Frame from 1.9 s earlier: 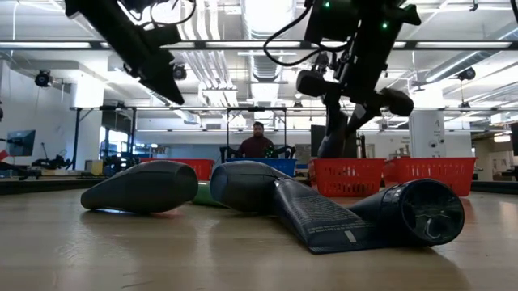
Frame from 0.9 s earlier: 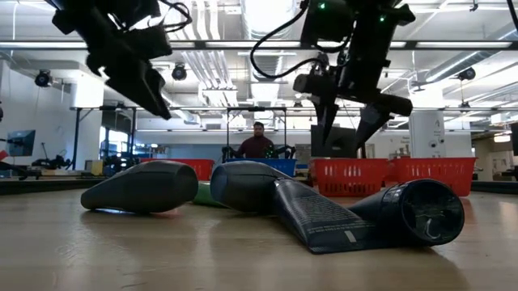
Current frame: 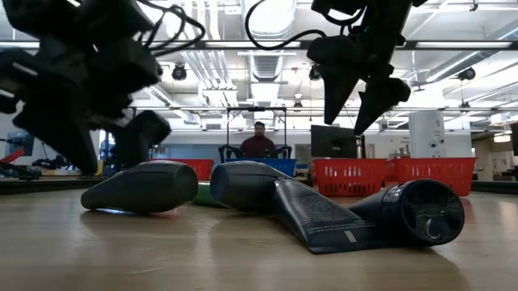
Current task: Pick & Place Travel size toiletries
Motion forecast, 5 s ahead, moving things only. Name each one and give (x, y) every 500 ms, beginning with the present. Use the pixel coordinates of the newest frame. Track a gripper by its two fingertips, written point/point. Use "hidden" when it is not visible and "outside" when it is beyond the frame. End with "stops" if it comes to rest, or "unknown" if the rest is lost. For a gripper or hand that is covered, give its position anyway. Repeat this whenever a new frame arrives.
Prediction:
dark gray bottle: (142, 188) (149, 187) (176, 160) (233, 84) (262, 71) (263, 69) (275, 73) (316, 95) (358, 117) (350, 145) (333, 158)
robot's left gripper: (143, 182)/(95, 175) (147, 216)/(99, 216) (171, 177)/(152, 177) (224, 93)/(218, 95) (249, 87)/(245, 92) (250, 85)/(246, 90) (251, 85)/(247, 90) (235, 91)/(232, 99) (215, 94)/(217, 97) (213, 98)/(214, 101) (215, 104)/(205, 98)
robot's right gripper: (329, 124)/(356, 135) (331, 125)/(356, 135) (308, 92)/(339, 121) (255, 48)/(280, 90) (253, 39)/(276, 84) (258, 44)/(278, 81) (259, 57)/(274, 83) (297, 89)/(315, 104) (348, 128)/(371, 133) (341, 142)/(369, 146) (339, 125)/(374, 132)

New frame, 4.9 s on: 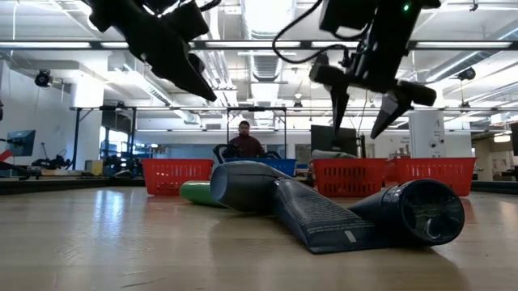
dark gray bottle: (253, 187) (253, 187) (253, 187) (262, 187) (272, 174) (280, 151) (288, 128) (299, 104) (313, 79) (327, 52) (333, 41)
navy squeeze tube: (322, 218) (322, 218) (322, 218) (339, 223) (349, 226) stops
robot's left gripper: (215, 100)/(208, 96) (213, 146)/(212, 136) (243, 146)/(255, 127) (248, 197)/(270, 192) (264, 198)/(287, 199) (265, 196)/(274, 199) (265, 130)/(271, 132) (299, 101)/(298, 100) (304, 87)/(299, 91) (323, 56)/(313, 67) (327, 50)/(316, 63)
robot's right gripper: (336, 132)/(372, 138) (361, 104)/(385, 115) (386, 88)/(405, 103) (392, 92)/(413, 110) (393, 93)/(413, 109) (400, 92)/(417, 109) (360, 65)/(383, 93) (350, 72)/(375, 95) (341, 56)/(364, 85) (340, 36)/(354, 74) (337, 22)/(348, 60)

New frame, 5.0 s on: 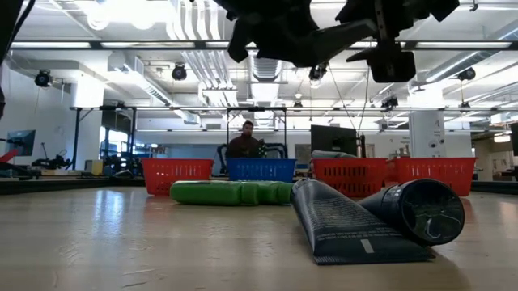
dark gray bottle: (333, 41) (332, 44) (332, 44) (351, 86) (361, 128) (357, 154) stops
green bottle: (214, 193) (214, 193) (214, 193) (214, 193) (214, 193) (214, 193) (214, 193) (214, 193) (217, 194) (218, 189) (250, 137)
robot's left gripper: (327, 50)/(316, 63) (328, 52)/(317, 64) (327, 53)/(316, 66) (297, 77)/(293, 89) (255, 113)/(257, 119) (204, 121)/(200, 116) (182, 136)/(155, 134) (205, 165)/(180, 167) (206, 196)/(186, 198) (202, 201)/(184, 202) (237, 93)/(231, 90)
robot's right gripper: (337, 22)/(348, 60) (330, 22)/(342, 64) (331, 32)/(339, 57) (346, 71)/(355, 88) (356, 124)/(369, 131) (351, 151)/(372, 158) (346, 119)/(375, 134) (354, 99)/(385, 119) (358, 100)/(386, 119) (359, 99)/(385, 118) (321, 34)/(338, 68)

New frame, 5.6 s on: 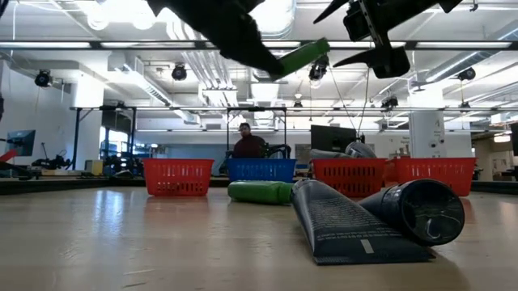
green bottle: (299, 59) (318, 52) (319, 53) (335, 76) (399, 107) hidden hidden hidden hidden hidden hidden
robot's left gripper: (282, 72)/(282, 71) (301, 65)/(302, 65) (301, 64)/(303, 64) (289, 75)/(290, 74) (247, 104)/(248, 105) (221, 123)/(218, 125) (216, 128)/(208, 129) (253, 137)/(228, 142) (259, 194)/(234, 202) (260, 181)/(243, 185) (259, 179)/(244, 182)
robot's right gripper: (314, 25)/(333, 66) (316, 32)/(331, 64) (320, 40)/(328, 57) (337, 66)/(344, 77) (424, 96)/(434, 98) (417, 128)/(433, 128) (406, 145)/(438, 143) (392, 107)/(425, 113) (393, 105)/(425, 111) stops

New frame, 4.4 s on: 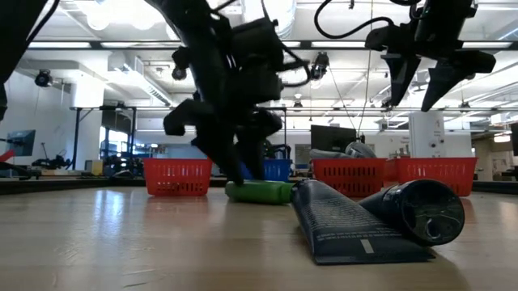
green bottle: (261, 192) (261, 192) (261, 192) (260, 192) (268, 164) (293, 94) (308, 56) (312, 48) (321, 54) (340, 73) (431, 114)
robot's left gripper: (260, 184)/(240, 189) (255, 181)/(244, 183) (261, 181)/(233, 187) (251, 192)/(227, 197) (250, 187)/(237, 190) (285, 80)/(283, 81) (290, 69)/(289, 71) (297, 57)/(297, 58) (297, 57)/(297, 58) (279, 83)/(277, 86) (251, 118)/(249, 122)
robot's right gripper: (395, 106)/(423, 112) (396, 106)/(421, 111) (393, 105)/(423, 112) (391, 105)/(423, 112) (375, 95)/(402, 107) (322, 39)/(339, 64) (317, 33)/(337, 62) (310, 33)/(331, 64) (312, 41)/(324, 59) (336, 65)/(344, 73) (430, 113)/(445, 114)

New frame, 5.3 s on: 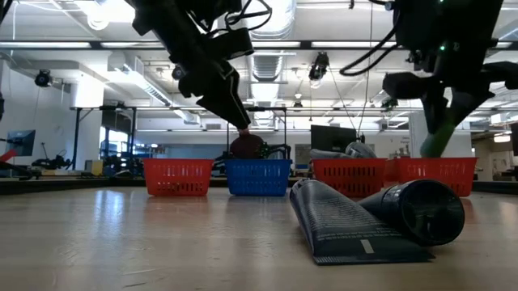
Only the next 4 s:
navy squeeze tube: (346, 226) (346, 226) (346, 226) (344, 230) (340, 239) (341, 243) (284, 207) (250, 136) (243, 130)
robot's left gripper: (248, 123)/(245, 127) (245, 127)/(234, 126) (260, 135)/(218, 147) (324, 198)/(277, 210) (320, 209)/(266, 217) (316, 209)/(257, 215) (276, 208)/(242, 208) (235, 139)/(233, 133) (223, 137)/(232, 127)
robot's right gripper: (432, 132)/(447, 130) (418, 134)/(448, 130) (428, 95)/(453, 103) (433, 93)/(454, 101) (434, 93)/(459, 102) (435, 95)/(460, 103) (438, 95)/(459, 103) (436, 95)/(461, 103) (430, 93)/(458, 103)

